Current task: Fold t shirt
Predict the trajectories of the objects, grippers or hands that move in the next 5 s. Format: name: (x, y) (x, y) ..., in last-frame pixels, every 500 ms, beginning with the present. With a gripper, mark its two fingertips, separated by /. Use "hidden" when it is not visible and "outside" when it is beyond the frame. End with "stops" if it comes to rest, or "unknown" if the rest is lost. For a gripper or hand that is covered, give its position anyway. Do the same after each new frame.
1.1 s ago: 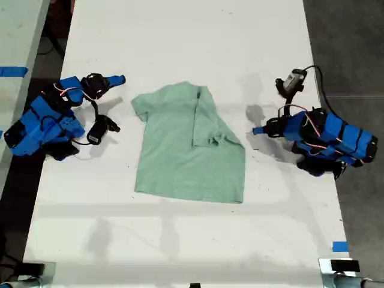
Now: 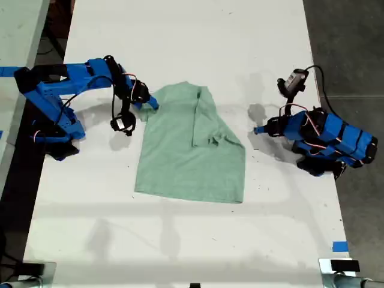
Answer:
robot's left gripper: (149, 101)/(159, 102) (145, 99)/(152, 99) (145, 105)/(151, 105) (149, 107)/(149, 107) (172, 115)/(172, 115) (192, 130)/(204, 137) (172, 74)/(172, 74) (129, 80)/(129, 80) stops

